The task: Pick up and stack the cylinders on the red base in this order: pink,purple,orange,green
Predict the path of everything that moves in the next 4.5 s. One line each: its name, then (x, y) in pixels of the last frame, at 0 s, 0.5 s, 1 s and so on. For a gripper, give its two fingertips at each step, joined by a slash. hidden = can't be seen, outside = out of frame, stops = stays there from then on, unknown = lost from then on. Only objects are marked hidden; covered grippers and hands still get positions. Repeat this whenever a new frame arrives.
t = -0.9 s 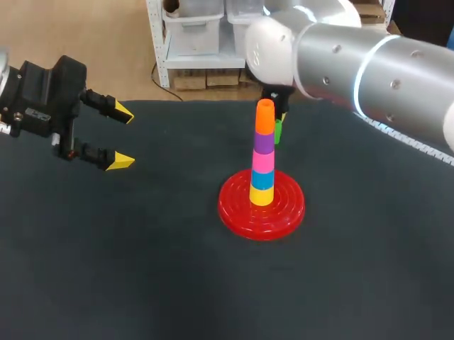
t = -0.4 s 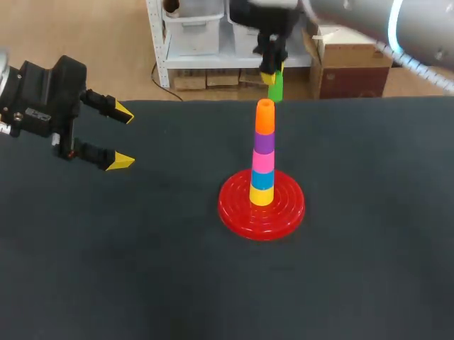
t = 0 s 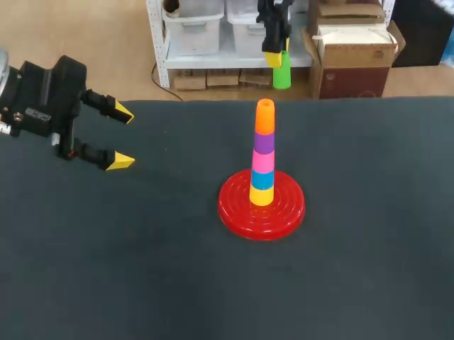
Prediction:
green cylinder: (282, 71) (277, 83) (267, 81) (270, 83) (279, 89) (280, 89) (273, 86) (269, 89) (268, 92) (266, 96)
robot's right gripper: (276, 65)/(280, 57) (272, 77)/(275, 68) (263, 77)/(265, 66) (267, 80)/(269, 68) (270, 81)/(273, 69) (278, 81)/(280, 69) (266, 83)/(268, 72) (262, 85)/(264, 75) (262, 89)/(264, 79) (260, 93)/(262, 84)

